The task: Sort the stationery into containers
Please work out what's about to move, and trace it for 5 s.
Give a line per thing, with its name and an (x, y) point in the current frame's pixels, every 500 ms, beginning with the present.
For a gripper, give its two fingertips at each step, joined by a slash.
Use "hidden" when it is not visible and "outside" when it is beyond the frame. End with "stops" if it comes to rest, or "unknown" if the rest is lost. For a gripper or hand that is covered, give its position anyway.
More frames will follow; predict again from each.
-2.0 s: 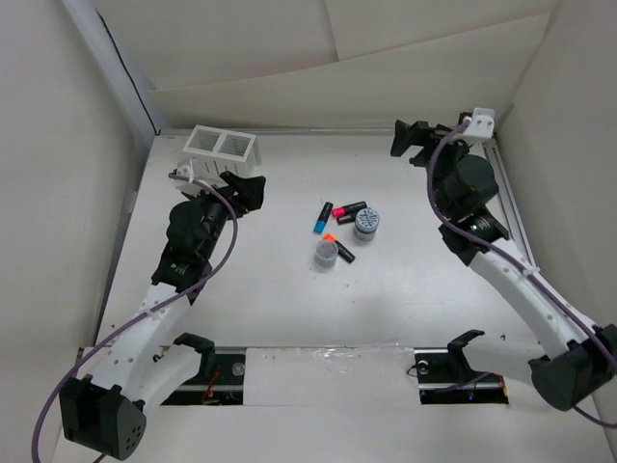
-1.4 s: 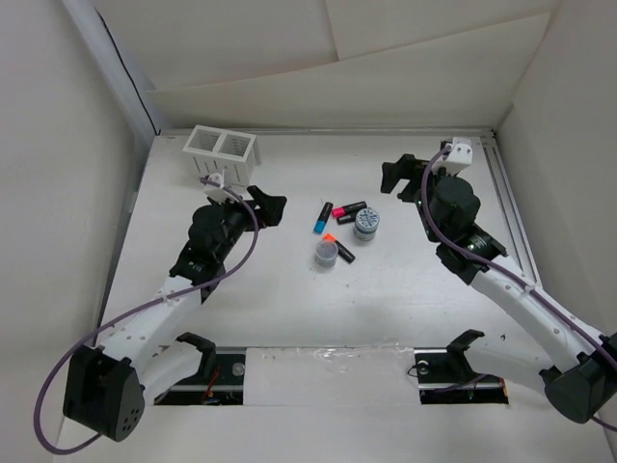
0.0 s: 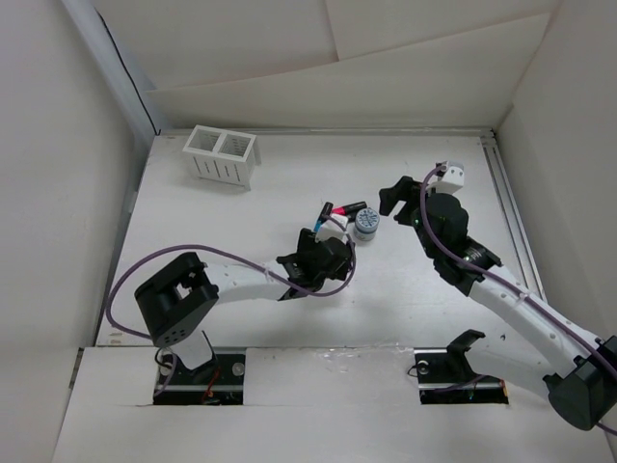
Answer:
robot's left gripper: (313, 251)/(341, 260) (317, 246)/(339, 252) (304, 239)/(324, 243) (251, 181)/(269, 173) (230, 119)/(248, 109) (225, 137)/(242, 129) (226, 142)/(244, 135) (224, 144)/(246, 135) (308, 170)/(335, 170) (350, 216)/(378, 226) (354, 221)/(380, 232)
robot's right gripper: (382, 190)/(408, 195) (380, 191)/(406, 196) (380, 191)/(406, 196) (378, 193)/(404, 198) (375, 195)/(401, 199) (374, 196)/(400, 199) (374, 196)/(399, 199) (373, 196)/(399, 200) (404, 190)/(416, 194) (402, 186)/(431, 198) (411, 184)/(440, 196)

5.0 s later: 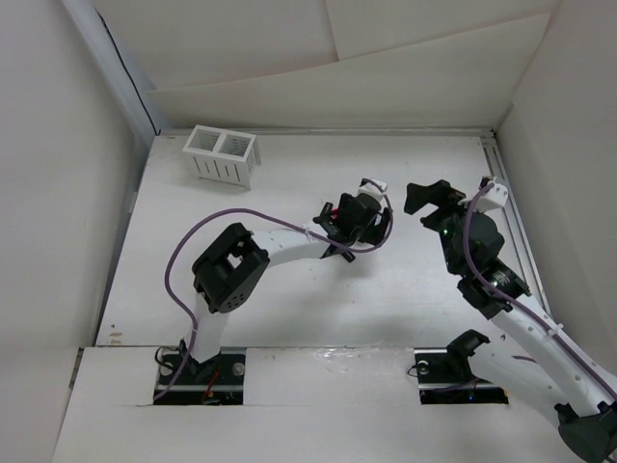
robot's left gripper: (354, 221)/(380, 231) (361, 213)/(383, 222) (361, 216)/(381, 225) (350, 200)/(372, 206) (257, 157)/(279, 149) (227, 127)/(246, 117) (225, 137)/(244, 129) (224, 136)/(244, 128) (223, 137)/(243, 129) (222, 139)/(242, 131) (226, 148)/(246, 141)
robot's right gripper: (411, 184)/(439, 196) (407, 186)/(436, 197) (407, 186)/(436, 197) (408, 185)/(437, 197) (396, 190)/(425, 199) (399, 196)/(404, 197) (393, 196)/(405, 198) (392, 196)/(405, 199) stops

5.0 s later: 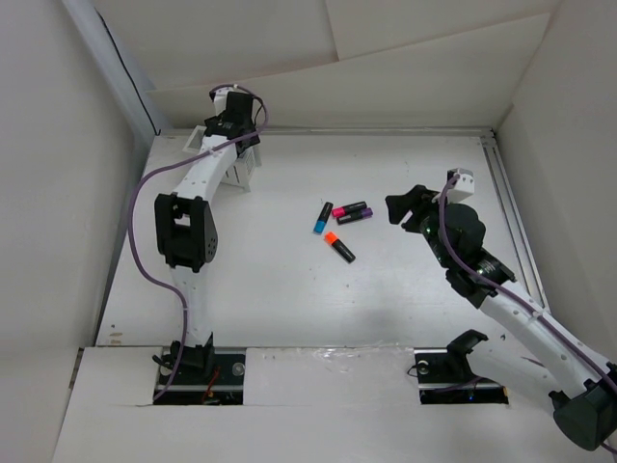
orange-capped highlighter: (339, 247) (339, 247) (339, 247) (340, 246) (343, 241) (342, 237) (328, 237) (313, 246) (310, 246) (287, 206) (260, 159)
robot's left gripper: (225, 149)/(247, 141) (229, 135)/(250, 125) (281, 222)/(297, 218) (286, 234)/(302, 231) (280, 227)/(295, 224) (279, 233)/(294, 230) (300, 239)/(315, 236) (307, 236)/(316, 233) (311, 233)/(315, 232) (305, 231)/(309, 229) (264, 154)/(269, 151)
robot's right gripper: (388, 196)/(407, 199) (386, 204)/(387, 205) (353, 241)/(374, 240) (343, 258)/(363, 255) (344, 250)/(353, 249) (345, 254)/(353, 253) (330, 251)/(337, 249) (315, 256)/(322, 254) (312, 259)/(319, 256) (306, 253)/(326, 245) (322, 247)/(343, 239)

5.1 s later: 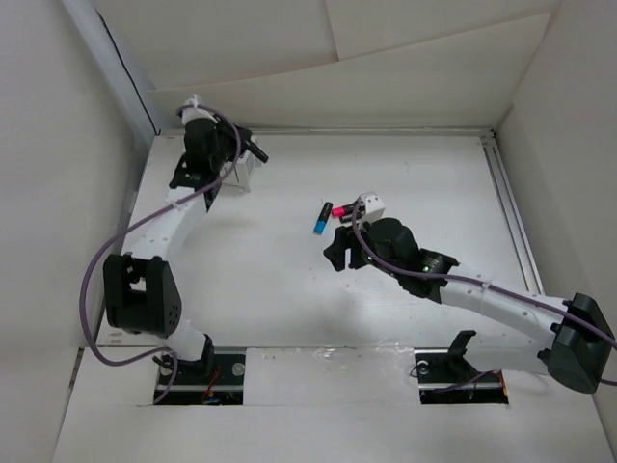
orange-capped highlighter: (254, 149) hidden hidden hidden hidden (215, 143) stops
blue-capped highlighter: (323, 217) (323, 217) (323, 217) (323, 217) (323, 217) (323, 217) (323, 217) hidden hidden (310, 227) (303, 240)
robot's left gripper: (244, 135)/(249, 131) (191, 115)/(196, 110) (185, 120)/(190, 116) (184, 119)/(189, 115) (188, 126)/(195, 122) (239, 138)/(245, 134) (236, 207)/(243, 203) (245, 223)/(253, 220) (250, 231)/(259, 227) (275, 225)/(285, 220) (289, 230)/(297, 225)
robot's right gripper: (324, 251)/(345, 243) (325, 254)/(346, 245) (325, 253)/(345, 244) (325, 253)/(346, 245) (335, 246)/(345, 243) (326, 236)/(347, 234) (315, 229)/(336, 228) (311, 224)/(323, 225) (315, 230)/(322, 230) (313, 247)/(320, 245) (307, 254)/(314, 252)

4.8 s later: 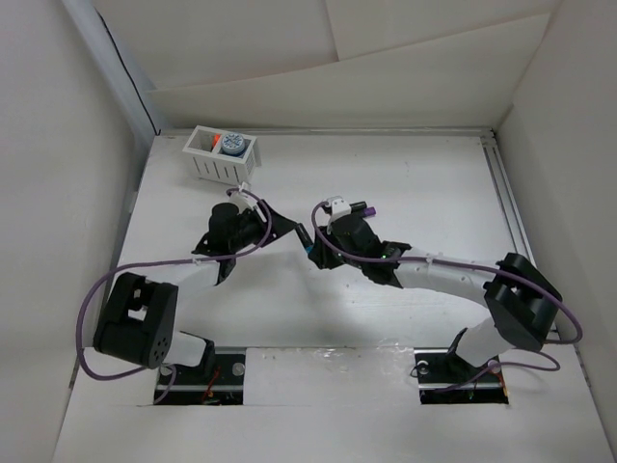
blue-capped highlighter: (306, 239) (296, 241) (296, 240) (294, 238) (288, 220) (236, 153) (193, 133) (186, 130) (197, 133) hidden hidden
robot's left gripper: (286, 229)/(296, 223) (295, 225)/(299, 223) (296, 225)/(301, 222) (297, 222)/(299, 221) (288, 209)/(291, 207) (223, 127)/(226, 124) (172, 120)/(175, 116) (163, 117)/(166, 113) (180, 118)/(184, 114) (185, 125)/(197, 115) (237, 134)/(246, 126)
robot's right gripper: (309, 254)/(316, 252) (302, 257)/(308, 254) (301, 255)/(307, 252) (298, 255)/(309, 250) (300, 238)/(320, 229) (326, 239)/(347, 232) (328, 242)/(348, 234) (329, 242)/(348, 234) (331, 240)/(350, 234) (333, 235)/(355, 230) (357, 216)/(367, 217)

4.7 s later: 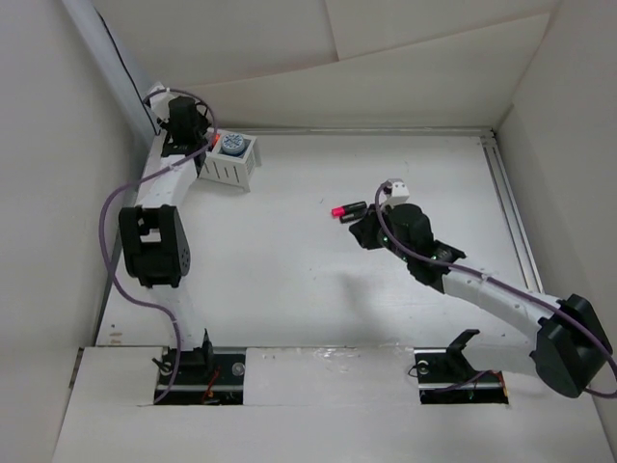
purple-capped highlighter: (358, 215) (358, 215) (358, 215) (356, 216) (347, 226) (339, 235) (338, 236) (337, 227) (321, 226) (306, 236) (301, 239)
robot's left gripper: (189, 125)/(198, 116) (274, 182)/(283, 177) (278, 211)/(288, 209) (281, 213)/(291, 213) (282, 216)/(292, 215) (282, 216)/(292, 216) (282, 217)/(292, 216) (282, 219)/(293, 218) (297, 233)/(311, 231) (298, 228)/(308, 227) (292, 223)/(299, 221)
robot's right gripper: (350, 227)/(351, 226) (363, 206)/(379, 211) (370, 206)/(382, 209) (373, 205)/(376, 206) (361, 226)/(363, 227) (341, 235)/(358, 235) (338, 244)/(351, 243) (341, 243)/(348, 242) (325, 241)/(332, 239) (306, 251)/(313, 249) (300, 252)/(307, 249)

